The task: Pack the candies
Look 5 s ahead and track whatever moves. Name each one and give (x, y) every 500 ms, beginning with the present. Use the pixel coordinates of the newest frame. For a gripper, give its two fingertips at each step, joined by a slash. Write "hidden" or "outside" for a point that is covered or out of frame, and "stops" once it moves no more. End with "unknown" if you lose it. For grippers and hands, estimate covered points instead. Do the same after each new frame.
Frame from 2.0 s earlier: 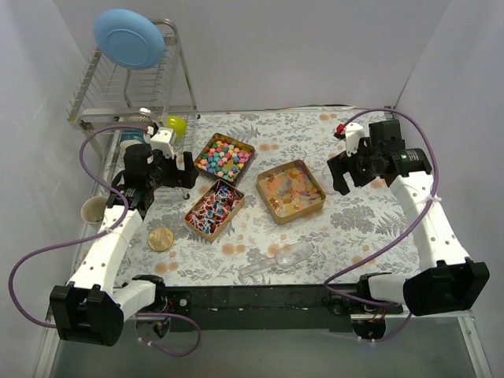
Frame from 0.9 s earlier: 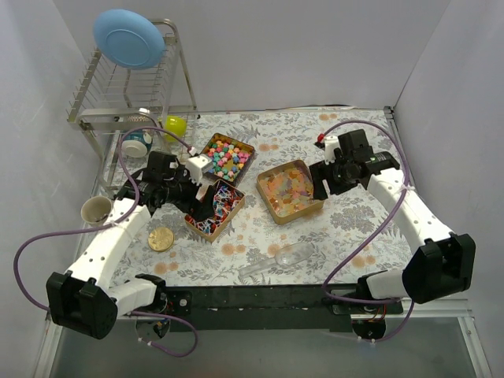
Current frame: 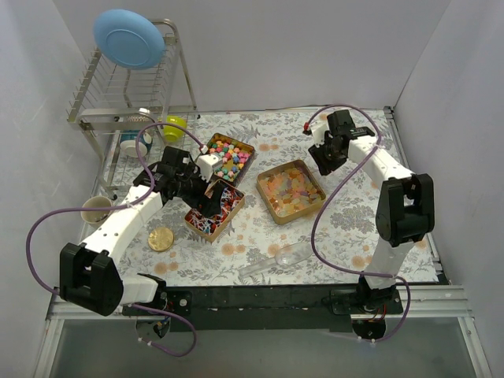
clear plastic scoop: (279, 258) (279, 258) (279, 258) (279, 258) (279, 258) (279, 258) (279, 258) (279, 258) (279, 259) (281, 260) (294, 210)
clear glass jar: hidden hidden hidden (282, 191) (252, 230) hidden hidden (249, 241) stops
robot's left gripper: (202, 196)/(221, 211) (200, 195)/(220, 210) (199, 194)/(219, 209) (196, 187)/(218, 202) (169, 170)/(197, 181) (161, 175)/(190, 186) (185, 197)/(205, 216) (261, 214)/(269, 235) (282, 238)/(289, 249) (287, 249)/(289, 251) (310, 208)/(311, 209)
robot's right gripper: (321, 173)/(329, 167) (324, 176)/(328, 172) (329, 177)/(329, 177) (295, 181)/(295, 181) (254, 232)/(254, 232) (245, 246)/(245, 246) (268, 244)/(263, 226) (333, 192)/(351, 178) (349, 196)/(372, 187) (347, 201)/(370, 192) (354, 180)/(378, 170)

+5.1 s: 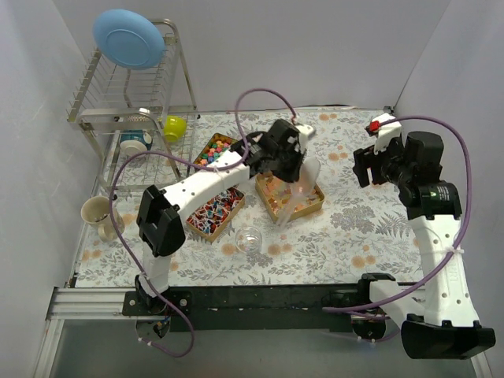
clear plastic scoop: (299, 191) (289, 154) (275, 143) (263, 146) (262, 146) (261, 146) hidden (300, 146) (303, 159) (312, 158) (321, 162)
tin of lollipops: (214, 210) (214, 210) (214, 210) (214, 210) (214, 210) (214, 210) (214, 210) (214, 210) (214, 210) (217, 210) (229, 208)
robot's left gripper: (297, 178)/(298, 179) (271, 136)/(273, 135) (260, 139)/(262, 138) (253, 148)/(254, 147) (254, 151)/(255, 150) (253, 150)/(255, 149) (245, 155)/(264, 141) (226, 169)/(244, 165) (230, 204)/(242, 212) (234, 207)/(237, 210) (248, 214)/(249, 215)
robot's right gripper: (354, 167)/(378, 156) (311, 163)/(329, 141) (285, 166)/(301, 146) (274, 171)/(288, 151) (270, 175)/(283, 157) (271, 170)/(280, 159) (279, 162)/(282, 157) (309, 158)/(313, 152) (315, 165)/(320, 158) (324, 163)/(330, 157) (336, 170)/(341, 165)

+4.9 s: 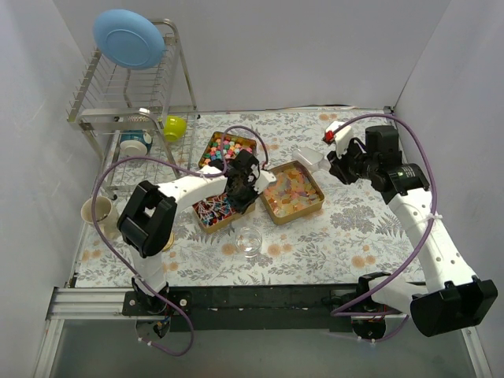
clear plastic scoop: (319, 162) (326, 162) (329, 165) (311, 177) (294, 189) (284, 193) (276, 196) (272, 199) (268, 202) (259, 204) (256, 208)
tin of lollipops: (224, 208) (243, 207) (254, 206) (254, 206) (254, 206) (254, 206) (254, 206) (254, 206) (256, 206) stops
tin of orange gummy candies: (291, 191) (302, 191) (312, 190) stops
robot's left gripper: (243, 212)/(244, 213) (257, 219)/(257, 220) (278, 205)/(279, 215) (234, 173)/(246, 182) (228, 210)/(230, 211) (213, 218)/(214, 219) (216, 220)/(217, 220) (224, 222)/(225, 222) (226, 224)/(227, 224) stops
robot's right gripper: (332, 169)/(337, 163) (340, 169)/(346, 163) (343, 171)/(348, 166) (323, 170)/(324, 163) (300, 188)/(299, 181) (298, 187)/(297, 180) (292, 185)/(290, 178) (288, 189)/(287, 182) (286, 197)/(285, 190) (278, 202)/(277, 195) (279, 211)/(279, 205)

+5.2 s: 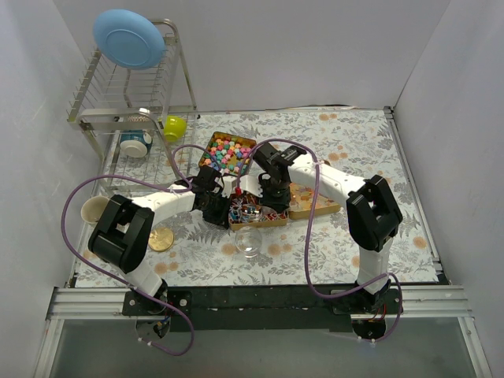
clear plastic scoop: (257, 209) (258, 211) (260, 210) (264, 207) (269, 205) (273, 208) (272, 223) (260, 229) (263, 228) (261, 207) (253, 200)
clear glass jar: (249, 241) (249, 241) (249, 241) (249, 241) (249, 241) (249, 241) (249, 241) (252, 239) (260, 238) stops
robot's left gripper: (227, 227)/(228, 227) (228, 227)/(229, 227) (227, 227)/(228, 227) (225, 224)/(226, 224) (221, 210)/(233, 216) (216, 205)/(232, 211) (211, 207)/(228, 213) (210, 203)/(228, 208) (209, 203)/(227, 208) (219, 215)/(220, 215) (221, 216)/(222, 216)
robot's right gripper: (278, 211)/(278, 205) (276, 217)/(275, 206) (275, 215)/(276, 209) (280, 210)/(281, 204) (286, 206)/(286, 199) (299, 210)/(298, 202) (300, 217)/(297, 209) (295, 218)/(291, 210) (293, 209)/(289, 202) (307, 192)/(304, 185) (302, 181)/(298, 174)

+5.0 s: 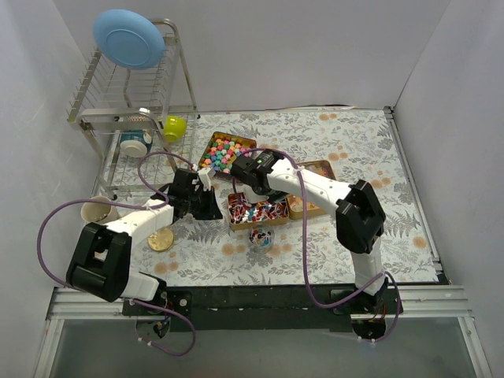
clear plastic scoop: (254, 200) (247, 202) (243, 205) (244, 209) (251, 207) (260, 204) (270, 205) (271, 221) (264, 225) (261, 226) (260, 215)
robot's left gripper: (221, 216)/(222, 216) (224, 225)/(225, 224) (230, 228)/(231, 228) (230, 227)/(231, 227) (221, 230)/(228, 229) (222, 225)/(230, 224) (223, 217)/(232, 217) (217, 213)/(227, 214) (216, 210)/(226, 210) (216, 208)/(227, 209) (226, 199)/(235, 200)
robot's right gripper: (302, 181)/(298, 174) (290, 182)/(286, 176) (284, 197)/(281, 190) (278, 207)/(276, 200) (283, 208)/(282, 201) (292, 208)/(291, 201) (300, 206)/(299, 198) (312, 214)/(308, 206) (311, 203)/(306, 196) (309, 198)/(304, 191) (305, 196)/(301, 189)

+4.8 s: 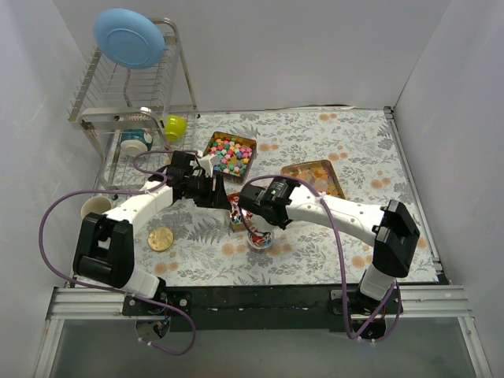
clear plastic scoop: (261, 225) (258, 194) (260, 185) (260, 182) (259, 184) (258, 188) (259, 190) (258, 191) (257, 190) (280, 173) (312, 176)
metal dish rack: (135, 110) (135, 110) (139, 107) (144, 104) stops
blue plate: (129, 39) (129, 39) (132, 36) (141, 33) stops
robot's left gripper: (221, 206)/(231, 207) (234, 194)/(242, 194) (242, 188)/(247, 187) (247, 188)/(248, 187) (243, 191)/(245, 190) (241, 195)/(242, 194) (239, 195)/(240, 195) (239, 196)/(239, 196) (238, 195)/(239, 195) (236, 195)/(240, 195) (232, 196)/(239, 196)
robot's right gripper: (309, 198)/(303, 191) (297, 199)/(296, 191) (285, 187)/(284, 179) (284, 188)/(284, 180) (281, 190)/(281, 182) (278, 193)/(278, 185) (277, 194)/(278, 184) (275, 198)/(276, 186) (272, 198)/(272, 190) (289, 186)/(290, 178) (335, 185)/(338, 177)

